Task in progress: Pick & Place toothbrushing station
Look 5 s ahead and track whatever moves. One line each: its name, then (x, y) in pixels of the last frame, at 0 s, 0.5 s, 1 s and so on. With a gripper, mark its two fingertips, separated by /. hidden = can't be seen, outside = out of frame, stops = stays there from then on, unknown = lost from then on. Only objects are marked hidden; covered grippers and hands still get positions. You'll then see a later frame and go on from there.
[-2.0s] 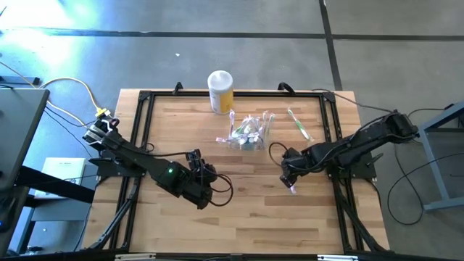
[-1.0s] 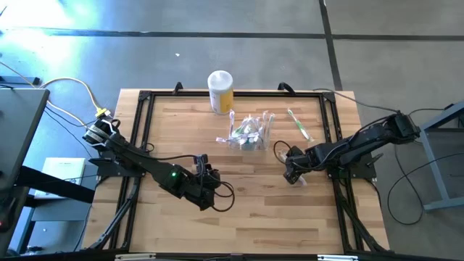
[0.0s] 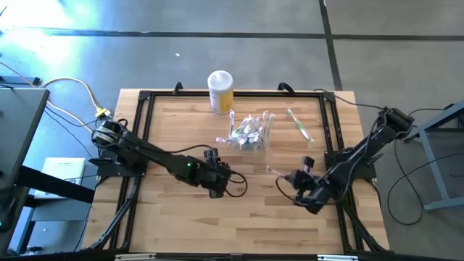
wrapped purple toothbrush: (283, 176) (274, 186) (259, 193) (253, 197) (247, 201) (241, 205) (241, 205) (241, 204) (241, 198) (241, 190) (236, 169)
robot's left gripper: (225, 165)/(226, 174) (227, 172)/(227, 182) (234, 182)/(235, 190) (240, 184)/(241, 192) (242, 184)/(244, 191) (247, 186)/(249, 192) (250, 188)/(252, 193) (251, 190)/(253, 196) (253, 193)/(253, 194) (252, 188)/(252, 188) (239, 168)/(239, 168)
robot's right gripper: (286, 176)/(286, 176) (274, 184)/(274, 184) (260, 191)/(260, 191) (255, 188)/(255, 188) (245, 199)/(245, 199) (241, 204)/(241, 203) (241, 202)/(241, 202) (241, 202)/(241, 202) (241, 201)/(241, 201) (248, 193)/(249, 190) (261, 189)/(265, 184)

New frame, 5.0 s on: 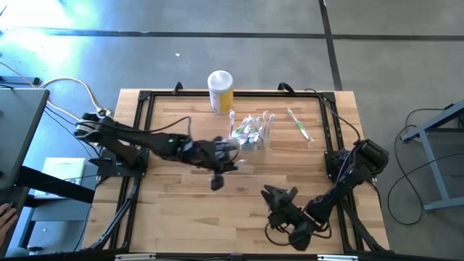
wrapped purple toothbrush: (236, 169) (205, 150) (207, 136) (222, 134) (230, 131) stops
robot's left gripper: (239, 168)/(239, 168) (211, 148)/(211, 148) (211, 132)/(211, 132) (228, 131)/(228, 131) (233, 127)/(233, 127) (234, 123)/(234, 123) (235, 128)/(235, 129) (235, 130)/(236, 131) (235, 125)/(236, 131) (234, 120)/(235, 127) (223, 112)/(225, 119)

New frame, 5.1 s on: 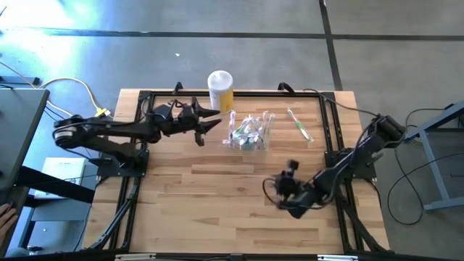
wrapped green toothbrush: (299, 125) (299, 125) (299, 125) (299, 125) (299, 125) (299, 125) (300, 122) (297, 125) (283, 136) (276, 134) (268, 130)
robot's left gripper: (221, 113)/(222, 120) (219, 121)/(219, 128) (219, 128)/(218, 135) stops
robot's right gripper: (268, 183)/(269, 178) (299, 144)/(302, 141) (297, 128)/(301, 125) (300, 123)/(303, 121) (299, 124)/(302, 122) (298, 125)/(301, 123) (303, 124)/(303, 123) (297, 122)/(297, 122) (280, 134)/(280, 134) (277, 131)/(277, 131) (267, 129)/(267, 129)

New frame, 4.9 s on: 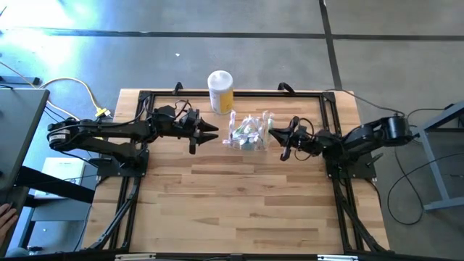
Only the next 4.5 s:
robot's left gripper: (219, 130)/(219, 136) (219, 130)/(219, 136) (219, 131)/(218, 137) (219, 131)/(218, 137) (219, 130)/(218, 137) (218, 132)/(218, 138) (206, 134)/(206, 134) (195, 138)/(195, 138) (189, 144)/(189, 144) (187, 150)/(187, 150)
robot's right gripper: (269, 130)/(269, 130) (265, 128)/(265, 128) (265, 130)/(265, 130) (265, 136)/(266, 136) (263, 141)/(265, 137) (267, 145)/(268, 143) (278, 160)/(278, 160) (290, 156)/(290, 156) (295, 158)/(295, 158) (296, 164)/(295, 164)

